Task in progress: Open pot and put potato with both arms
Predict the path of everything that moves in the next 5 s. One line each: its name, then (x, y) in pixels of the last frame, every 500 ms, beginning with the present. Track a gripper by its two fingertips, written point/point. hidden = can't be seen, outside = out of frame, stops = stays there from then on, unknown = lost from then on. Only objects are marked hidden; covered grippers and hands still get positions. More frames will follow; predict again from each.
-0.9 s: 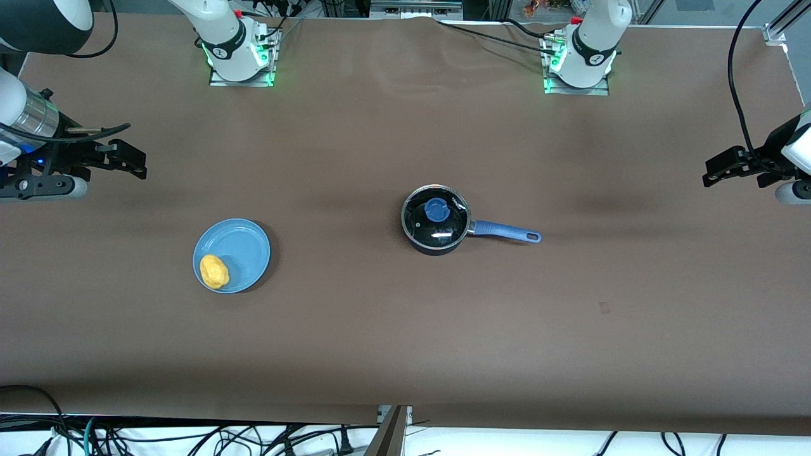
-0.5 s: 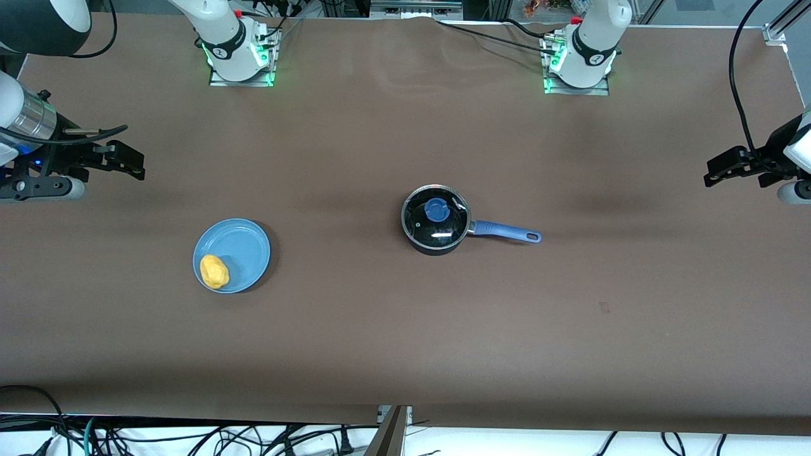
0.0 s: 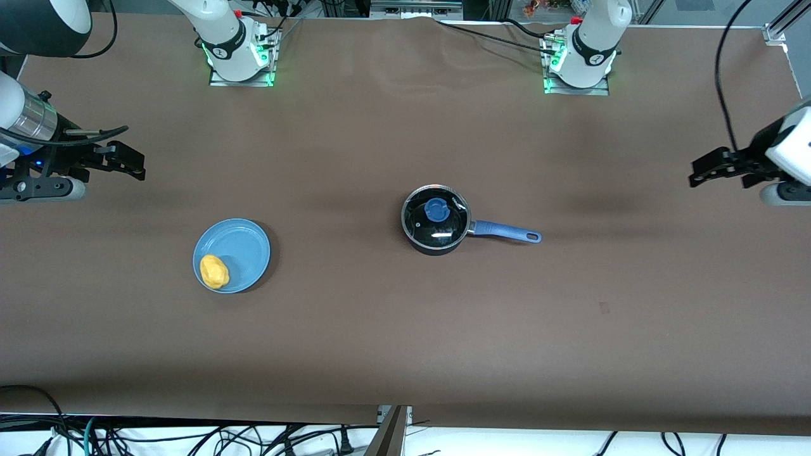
yellow potato: (214, 271) (214, 271) (214, 271) (214, 271) (214, 271) (214, 271) (215, 271) (216, 272) (223, 270) (239, 264) (320, 240)
glass lid with blue knob: (436, 217) (436, 217) (436, 217) (436, 217) (436, 217) (436, 217) (436, 217) (436, 217) (453, 222) (492, 233) (586, 248)
robot's left gripper: (691, 183)/(741, 183) (573, 210)/(617, 206) (469, 232)/(506, 224) (428, 221)/(464, 212) (413, 212)/(448, 206) (413, 210)/(449, 207) (420, 213)/(455, 212) (425, 214)/(449, 214) (426, 215)/(450, 214) (454, 222)/(481, 220) (580, 249)/(609, 251)
robot's right gripper: (90, 178)/(141, 176) (90, 178)/(141, 176) (90, 179)/(140, 178) (92, 189)/(142, 187) (103, 196)/(152, 194) (164, 238)/(202, 233) (196, 265)/(231, 257) (201, 270)/(227, 262) (204, 270)/(224, 264) (215, 264)/(235, 259) (305, 236)/(325, 238)

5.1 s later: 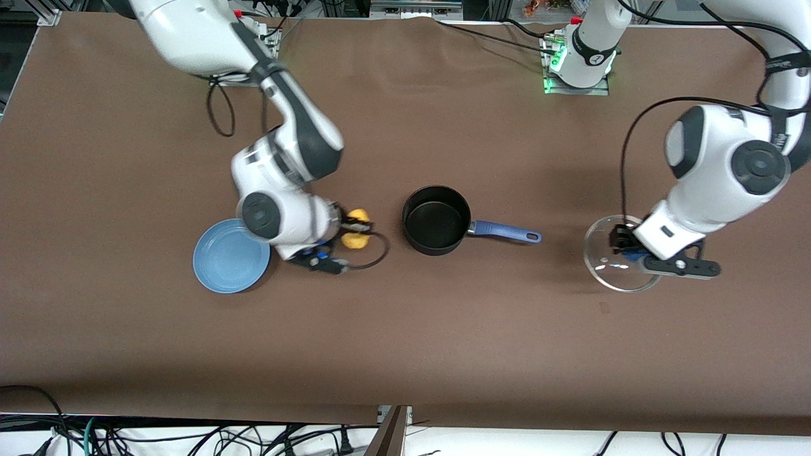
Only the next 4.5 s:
yellow potato: (357, 229) (432, 200) (441, 218) (438, 232) stops
glass lid with blue knob: (625, 253) (667, 252) stops
robot's left gripper: (616, 251)/(645, 253) (669, 250)/(695, 254) (669, 253)/(693, 255) (674, 253)/(710, 257) (693, 229)/(737, 230) (690, 192)/(739, 192) (682, 186)/(732, 186) (682, 188)/(732, 187) (687, 188)/(737, 187) (689, 189)/(740, 187)
robot's right gripper: (348, 222)/(368, 226) (435, 187)/(454, 194) (426, 191)/(457, 204) (401, 214)/(432, 229) (356, 220)/(390, 234) (277, 204)/(317, 214) (172, 184)/(217, 188) (119, 165)/(165, 167) (102, 144)/(150, 144) (104, 125)/(153, 123)

